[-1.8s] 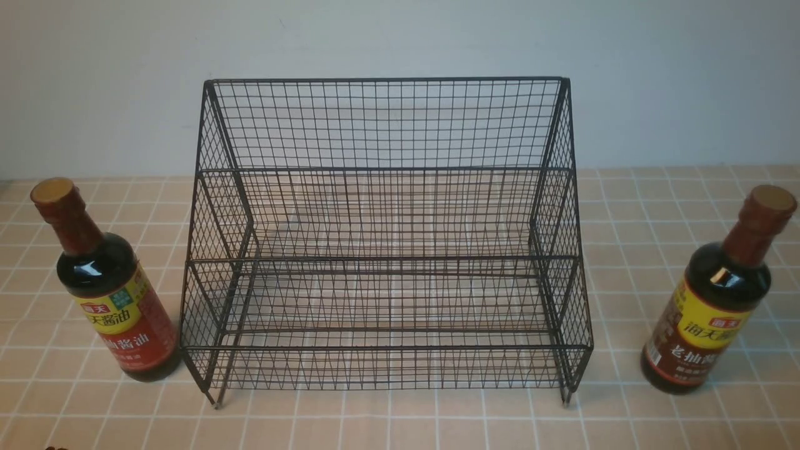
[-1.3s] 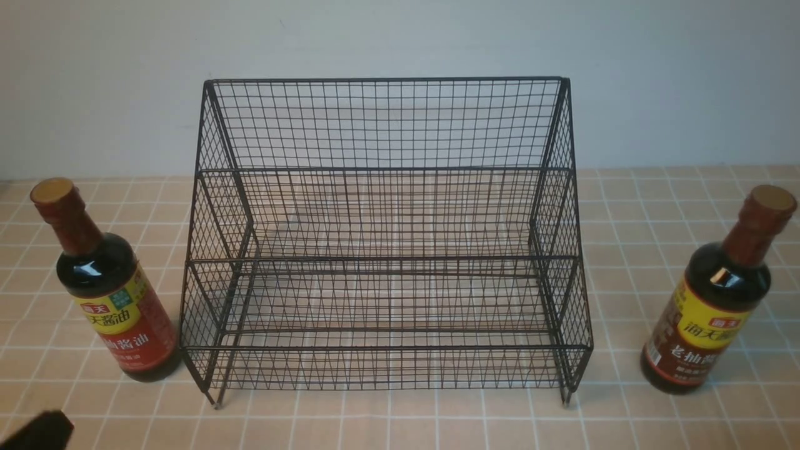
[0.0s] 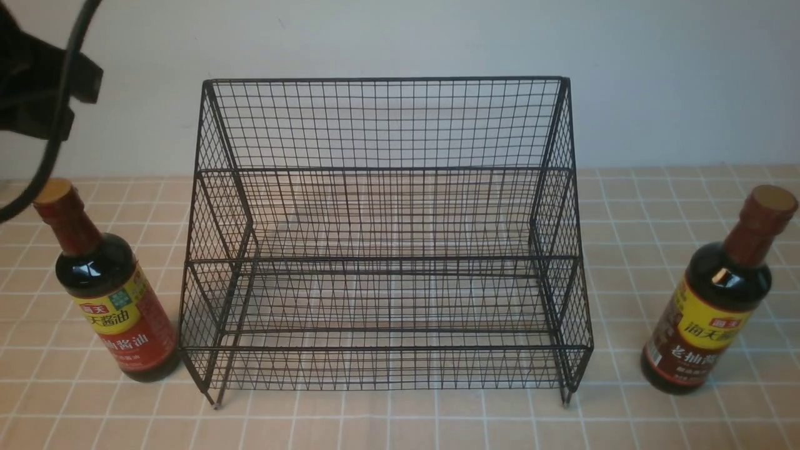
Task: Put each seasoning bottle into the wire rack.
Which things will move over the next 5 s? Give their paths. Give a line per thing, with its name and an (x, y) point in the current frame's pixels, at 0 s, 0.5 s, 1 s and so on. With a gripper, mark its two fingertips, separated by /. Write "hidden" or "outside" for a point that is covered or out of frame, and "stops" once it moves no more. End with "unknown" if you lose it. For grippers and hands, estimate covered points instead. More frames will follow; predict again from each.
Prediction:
soy sauce bottle with red label: (110, 290) (110, 290) (110, 290) (110, 290) (110, 290) (110, 290) (109, 290) (102, 260) (45, 231) (85, 214) (151, 201)
robot's left gripper: (64, 125)/(65, 125) (12, 133)/(15, 133) (8, 153)/(85, 157) (44, 192)/(112, 202) (55, 223)/(115, 225) (56, 241)/(116, 242) (72, 241)/(104, 241) (62, 203)/(96, 205) outside/(23, 150) (6, 122)/(47, 118) (73, 126)/(110, 121)

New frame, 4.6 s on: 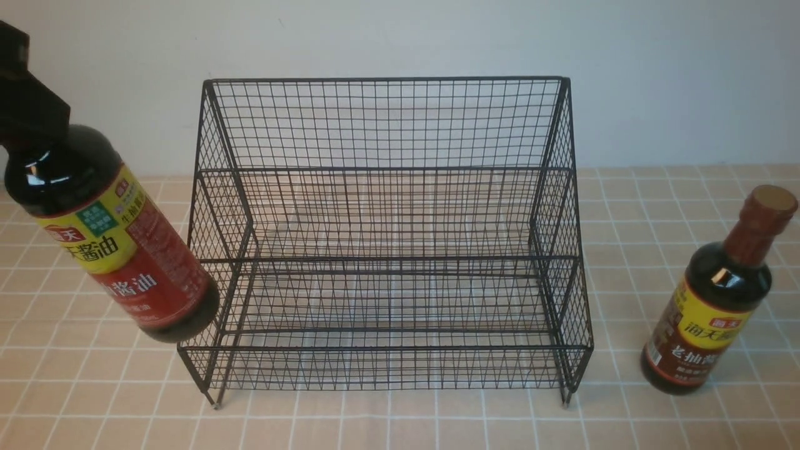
soy sauce bottle with red label: (92, 210) (165, 199) (187, 168) (195, 134) (212, 163) (235, 225) (245, 223) (255, 220) (264, 219) stops
robot's left gripper: (14, 121)/(54, 117) (105, 114)/(140, 110) (128, 43)/(163, 38) (150, 41)/(183, 39) (170, 63)/(201, 64) (206, 163)/(232, 165) (211, 163)/(237, 166) (185, 133)/(238, 139) outside outside outside

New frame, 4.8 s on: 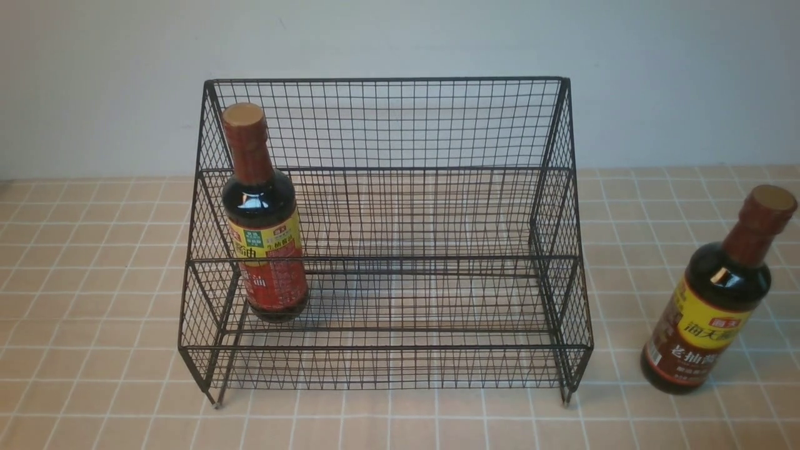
robot's right gripper: outside outside outside outside outside outside outside (787, 262)/outside (723, 257)/(790, 254) (710, 248)/(760, 243) (705, 234)/(738, 226)

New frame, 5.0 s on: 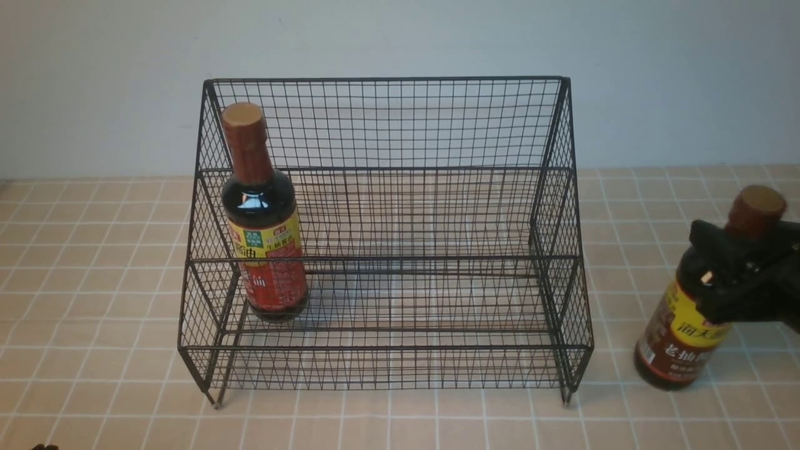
soy sauce bottle with brown label: (706, 295) (667, 230) (627, 165) (580, 116) (519, 130) (514, 128) (509, 137) (499, 175) (489, 204) (480, 216) (479, 219)
robot's right gripper: (705, 234)/(738, 226) outside outside outside (486, 21)/(512, 10) (478, 28)/(503, 14) (471, 42)/(495, 24) (462, 97)/(485, 86) (455, 147)/(475, 134) (456, 105)/(493, 86) outside

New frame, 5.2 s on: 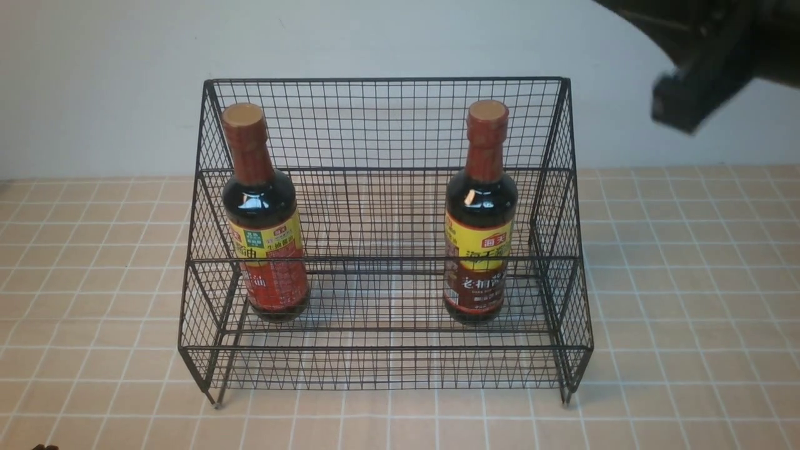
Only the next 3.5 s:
robot's right gripper: outside outside (727, 150)/(727, 150) (781, 113)/(781, 113) outside outside outside outside

